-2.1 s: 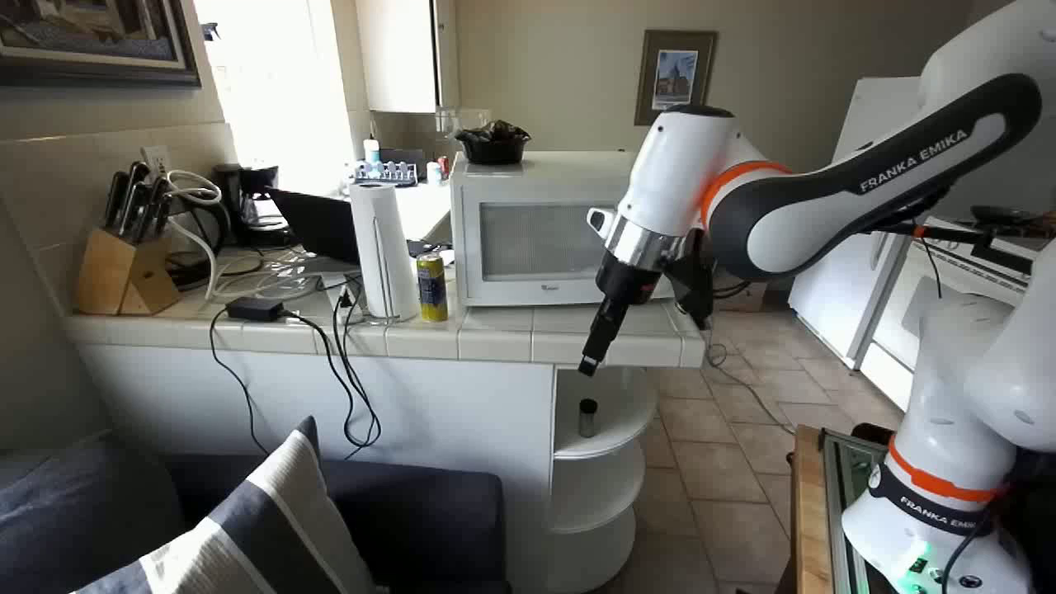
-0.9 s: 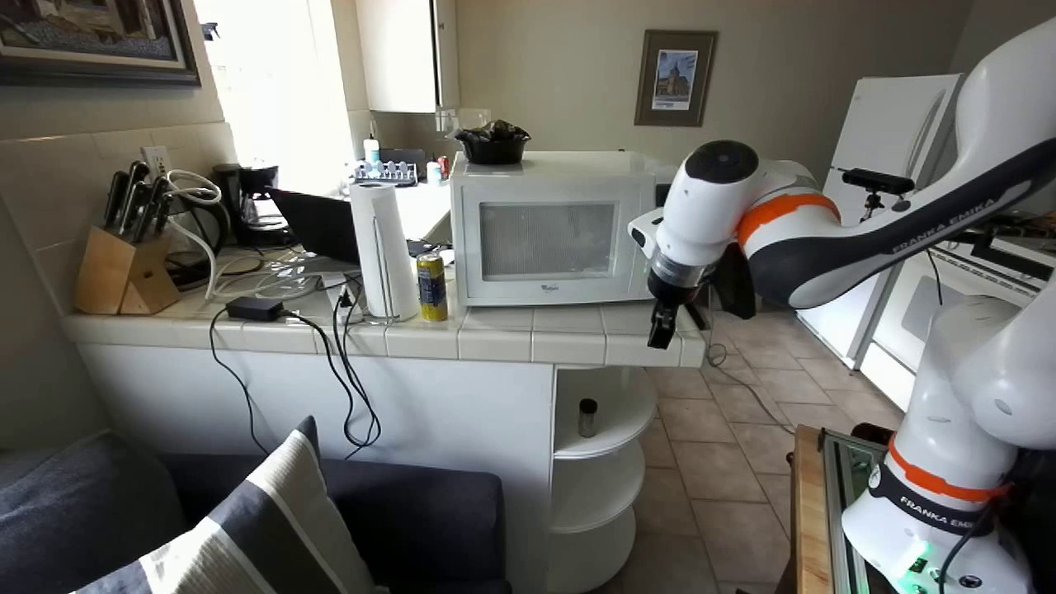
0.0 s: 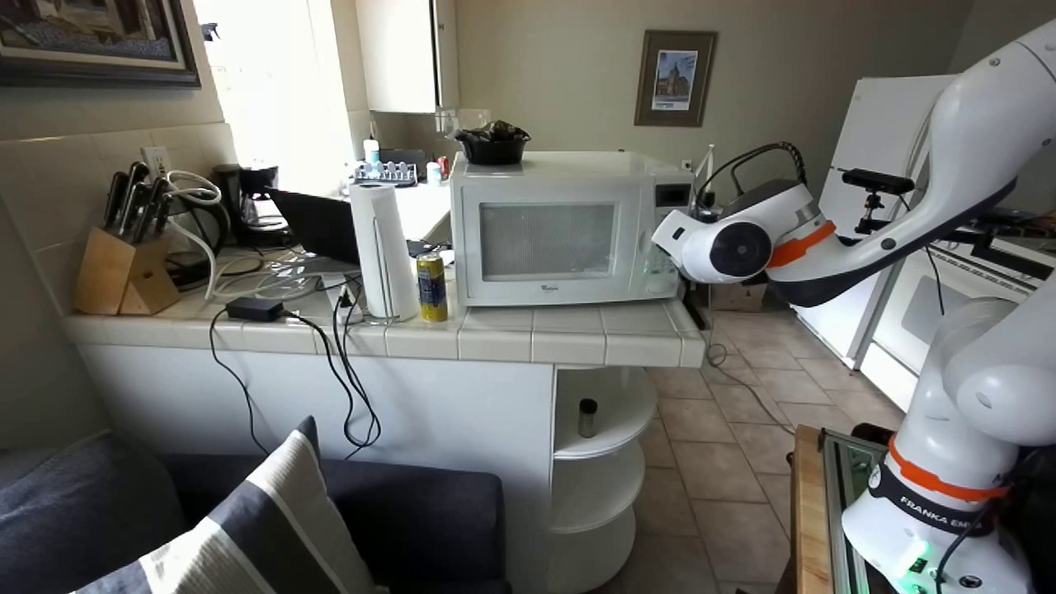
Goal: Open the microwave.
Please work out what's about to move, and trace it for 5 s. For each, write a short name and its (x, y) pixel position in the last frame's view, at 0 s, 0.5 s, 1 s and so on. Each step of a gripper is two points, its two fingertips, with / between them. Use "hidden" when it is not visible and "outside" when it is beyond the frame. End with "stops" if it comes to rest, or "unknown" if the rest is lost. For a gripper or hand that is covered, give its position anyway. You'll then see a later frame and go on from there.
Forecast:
gripper: (676, 259)/(677, 260) (683, 283)/(683, 283) (686, 292)/(686, 292) (686, 292)/(686, 292) (687, 287)/(687, 287) (686, 284)/(686, 284) (682, 281)/(682, 281) (672, 287)/(673, 287) (664, 287)/(664, 287) stops

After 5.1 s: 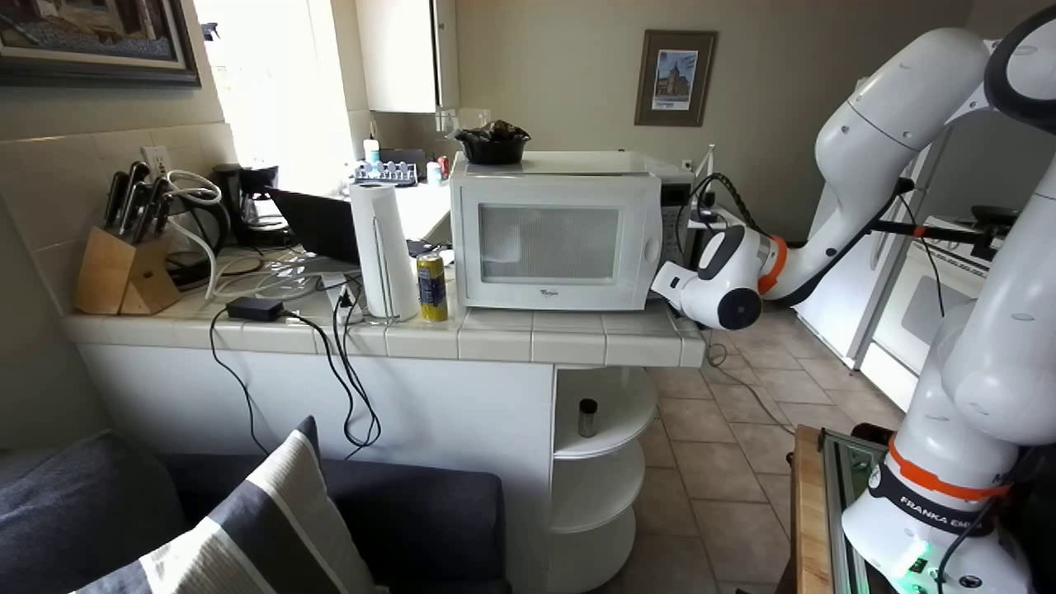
white microwave door: (558, 243) (560, 247) (559, 244) (560, 244) (560, 245) (561, 246) (561, 246) (561, 246) (561, 250) (554, 260) (540, 269)
gripper: (659, 285)/(659, 285) (659, 289)/(659, 289) (660, 304)/(660, 304) (677, 292)/(677, 292) (690, 251)/(690, 251) (703, 216)/(703, 216) (683, 199)/(682, 199) (666, 194)/(666, 194) (664, 194)/(664, 195) (670, 221)/(670, 221) (676, 228)/(676, 228)

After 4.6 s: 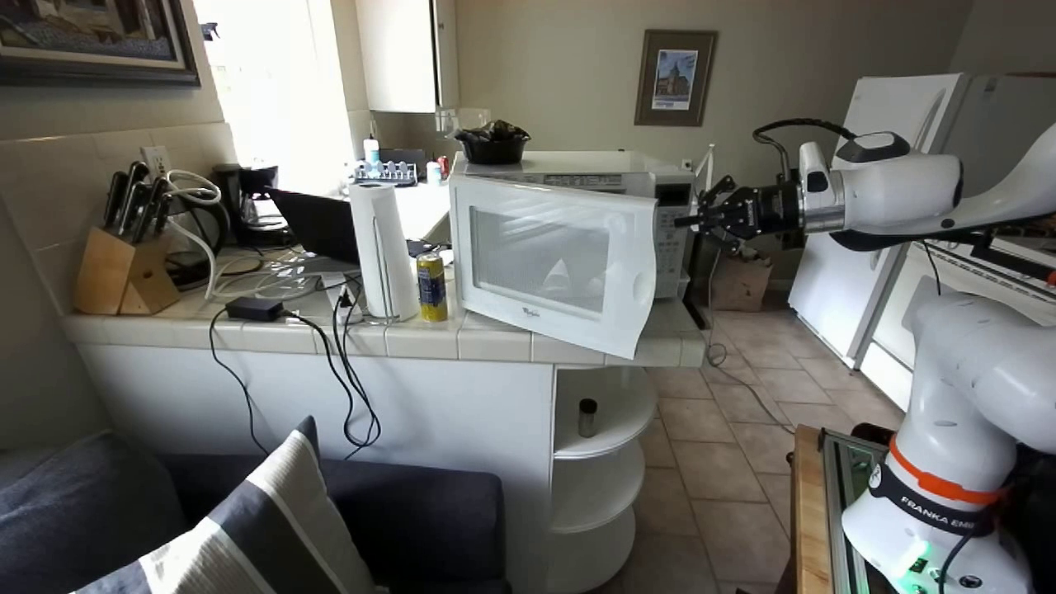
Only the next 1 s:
white microwave door: (553, 262) (537, 271) (521, 279)
gripper: (673, 225)/(673, 225) (675, 233)/(675, 233) (662, 263)/(662, 263)

